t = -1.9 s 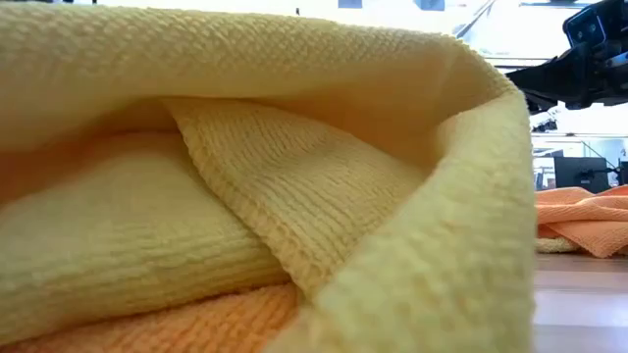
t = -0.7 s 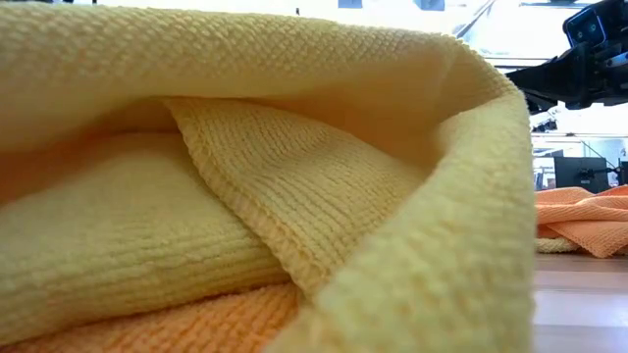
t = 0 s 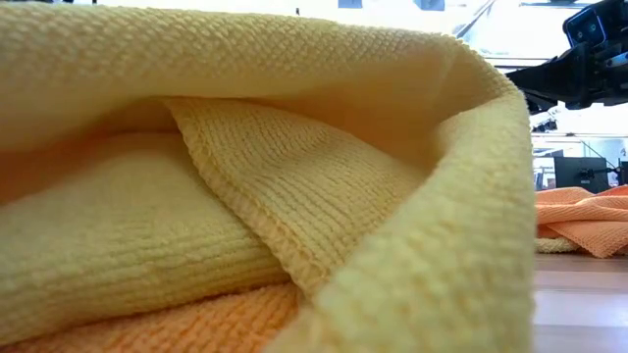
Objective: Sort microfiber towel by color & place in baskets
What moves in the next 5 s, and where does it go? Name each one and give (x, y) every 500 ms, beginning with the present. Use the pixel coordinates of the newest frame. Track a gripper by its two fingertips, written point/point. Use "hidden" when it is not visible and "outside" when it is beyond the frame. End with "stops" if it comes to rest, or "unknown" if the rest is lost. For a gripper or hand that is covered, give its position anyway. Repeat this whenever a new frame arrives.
orange microfiber towel: (587, 220) (587, 220) (587, 220) (587, 220) (587, 220) (587, 220) (587, 220) (587, 224) (584, 194) (531, 90) hidden
right gripper: (493, 77)/(496, 80) (493, 77)/(496, 80) (494, 58)/(498, 61) (495, 38)/(499, 41) (492, 6)/(495, 9) (498, 63)/(504, 64) (539, 138)/(556, 139) (556, 212)/(575, 214) (550, 176)/(562, 177) (513, 68)/(520, 69) (459, 87)/(464, 88)

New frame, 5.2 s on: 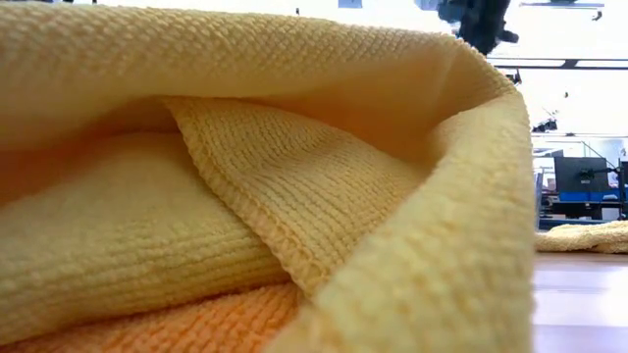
right gripper: (437, 110)/(443, 112) (388, 142)/(395, 144) (358, 164)/(373, 166) (393, 158)/(413, 162) (459, 123)/(470, 125) (485, 72)/(492, 74) (484, 55)/(489, 59) (518, 34)/(524, 38) (535, 45)/(540, 50) (540, 43)/(545, 48) (536, 55)/(540, 59)
left gripper: outside outside outside outside outside outside (128, 83)/(137, 83) (201, 93)/(221, 93) (235, 120)/(259, 120) (251, 153)/(274, 153) (255, 172)/(268, 172)

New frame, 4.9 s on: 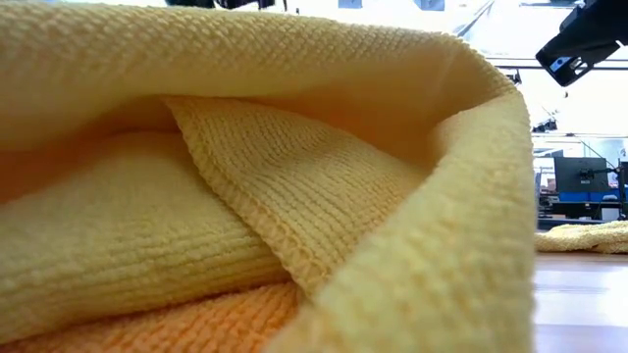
right gripper: (536, 55)/(540, 59) (531, 55)/(535, 59) (517, 54)/(522, 59) (503, 56)/(508, 61) (496, 57)/(500, 63) (494, 58)/(498, 64) (492, 69)/(496, 75) (492, 73)/(496, 79) (493, 74)/(498, 80) (498, 79)/(503, 84) (492, 79)/(497, 85)
left gripper: (255, 176)/(270, 176) (259, 138)/(267, 138) (272, 77)/(280, 77) (289, 14)/(297, 14) (286, 44)/(296, 44) (280, 88)/(289, 88) (201, 113)/(211, 113) (170, 136)/(181, 136) (175, 149)/(190, 149) (242, 135)/(257, 135) (310, 109)/(325, 109)

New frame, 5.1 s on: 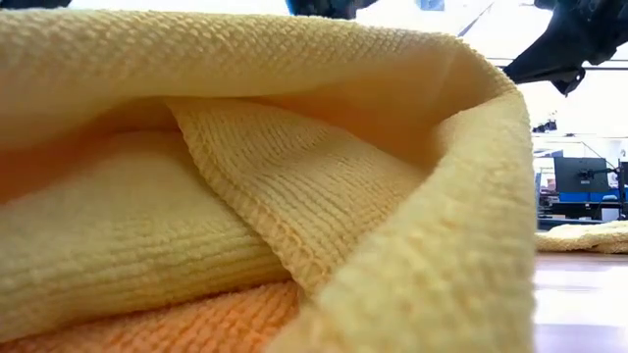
yellow microfiber towel: (587, 238) (587, 238) (587, 238) (585, 236) (565, 229) (496, 214) hidden hidden hidden hidden hidden
right gripper: (490, 79)/(495, 85) (471, 36)/(479, 52) (552, 160)/(566, 162) (591, 216)/(604, 217) (577, 220)/(588, 221) (456, 158)/(463, 160) (348, 118)/(355, 120) (330, 84)/(337, 87) (403, 37)/(408, 41) (346, 95)/(353, 98) (333, 129)/(343, 131)
left gripper: (324, 103)/(339, 103) (299, 98)/(314, 98) (201, 95)/(214, 95) (167, 91)/(179, 91) (162, 88)/(173, 88) (160, 88)/(172, 88) (160, 88)/(172, 88) (160, 89)/(172, 89) (162, 93)/(174, 93) (162, 93)/(174, 93) (177, 102)/(193, 102)

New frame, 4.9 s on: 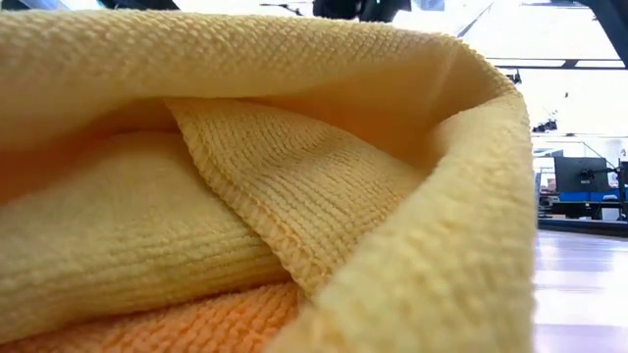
right gripper: (329, 132)/(337, 134) (352, 116)/(367, 118) (460, 96)/(473, 100) (534, 104)/(541, 108) (561, 123)/(568, 126) (559, 123)/(566, 127) (549, 123)/(555, 127) (537, 120)/(543, 124) (516, 109)/(522, 113) (496, 97)/(501, 102) (495, 95)/(500, 100)
left gripper: (172, 98)/(186, 98) (200, 118)/(219, 118) (234, 142)/(249, 142) (217, 124)/(228, 124) (177, 113)/(186, 113) (142, 110)/(152, 110) (167, 98)/(177, 98) (216, 83)/(226, 83) (265, 88)/(275, 88) (231, 118)/(240, 118) (177, 130)/(187, 130)

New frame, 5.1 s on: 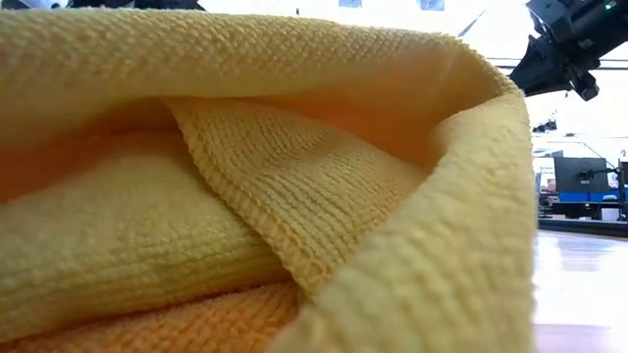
right gripper: (495, 94)/(499, 100) (495, 94)/(499, 100) (495, 95)/(500, 101) (497, 97)/(502, 103) (499, 99)/(504, 105) (499, 99)/(504, 105) (492, 91)/(498, 97) (474, 83)/(481, 88) (411, 80)/(421, 84) (339, 96)/(348, 99) (289, 113)/(299, 116)
left gripper: (167, 132)/(177, 132) (167, 132)/(177, 132) (182, 137)/(191, 137) (180, 146)/(192, 146) (201, 146)/(216, 146) (250, 134)/(265, 134) (299, 117)/(314, 117) (326, 103)/(340, 103) (256, 103)/(271, 103) (174, 104)/(189, 104) (137, 108)/(152, 108)

